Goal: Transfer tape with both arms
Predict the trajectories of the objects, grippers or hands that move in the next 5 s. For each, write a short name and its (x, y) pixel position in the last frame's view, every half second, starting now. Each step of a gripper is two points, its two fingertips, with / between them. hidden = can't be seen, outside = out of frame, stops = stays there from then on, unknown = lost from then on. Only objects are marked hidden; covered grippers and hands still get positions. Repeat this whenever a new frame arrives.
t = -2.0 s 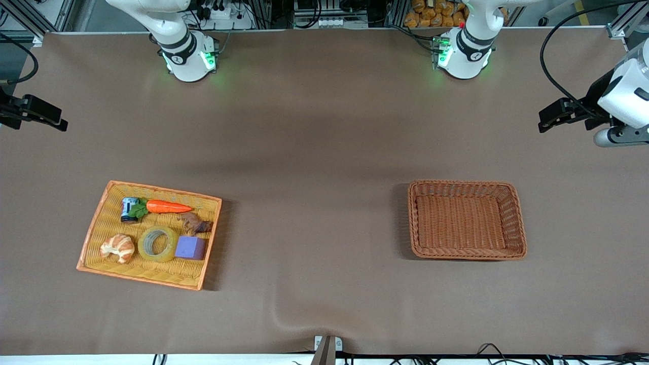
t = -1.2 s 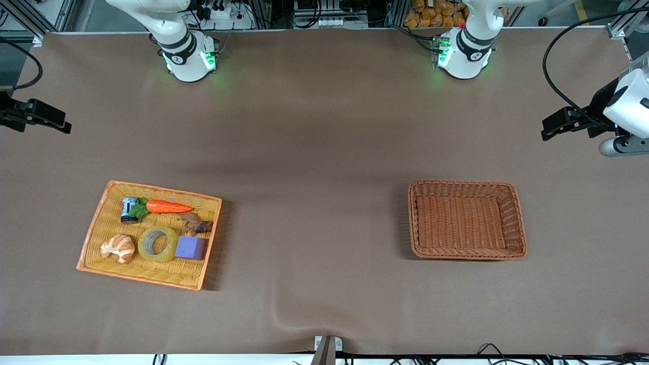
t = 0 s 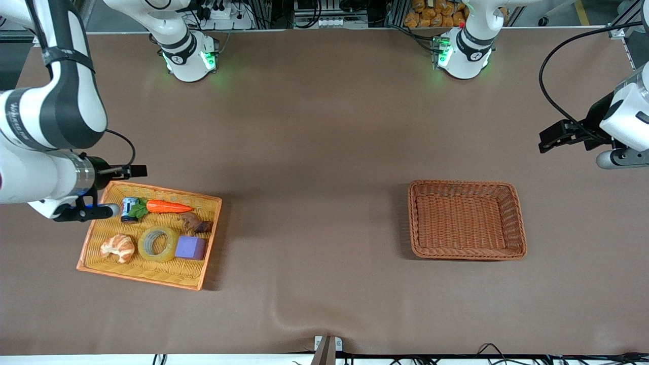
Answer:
yellow tape roll: (158, 243) (158, 243) (158, 243) (158, 243) (158, 243) (158, 243) (161, 242) (165, 240) (160, 240) (182, 236) (228, 227)
robot's left gripper: (542, 150)/(584, 147) (539, 153)/(580, 150) (531, 167)/(570, 164) (521, 180)/(558, 178) (508, 193)/(543, 191) (506, 196)/(540, 194) (506, 196)/(541, 194) (507, 197)/(542, 195) (488, 199)/(523, 195) (444, 206)/(476, 197) (406, 217)/(436, 207)
robot's right gripper: (110, 174)/(144, 171) (117, 191)/(150, 188) (123, 227)/(154, 224) (123, 250)/(152, 246) (133, 253)/(161, 248) (133, 248)/(160, 242) (141, 244)/(158, 241) (150, 243)/(156, 241) (139, 248)/(146, 245) (160, 247)/(166, 243) (204, 233)/(212, 230)

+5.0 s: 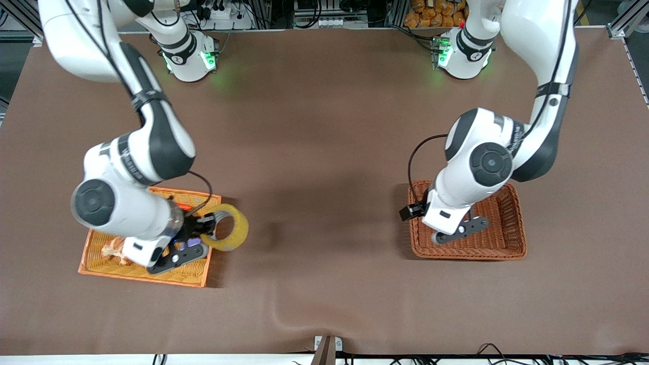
yellow tape roll: (225, 227) (271, 219) (306, 215) (316, 217) (315, 217) (315, 217) (340, 219) (380, 223) (419, 227) (442, 222) (455, 212)
robot's left gripper: (408, 217)/(437, 206) (399, 221)/(427, 211) (386, 222)/(414, 213) (371, 219)/(398, 210) (337, 213)/(364, 206) (320, 213)/(344, 208) (317, 215)/(334, 212) (328, 221)/(334, 219) (411, 232)/(417, 229) (459, 212)/(465, 209) (485, 216)/(504, 207)
robot's right gripper: (203, 234)/(210, 231) (248, 210)/(256, 209) (292, 208)/(299, 209) (297, 210)/(313, 215) (257, 214)/(285, 223) (156, 230)/(187, 238) (75, 219)/(112, 221) (43, 159)/(90, 159) (26, 153)/(72, 152) (44, 144)/(86, 144) (34, 134)/(77, 135)

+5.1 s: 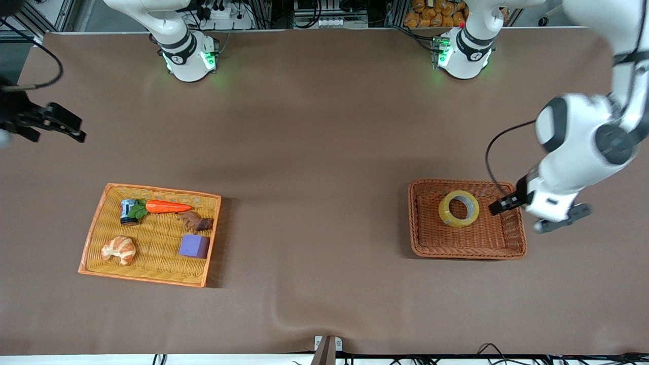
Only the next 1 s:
robot's left gripper: (494, 212)/(520, 201) (554, 162)/(595, 154) (566, 136)/(611, 132)
robot's right gripper: (42, 139)/(84, 140) (48, 142)/(91, 141) (24, 130)/(68, 130)

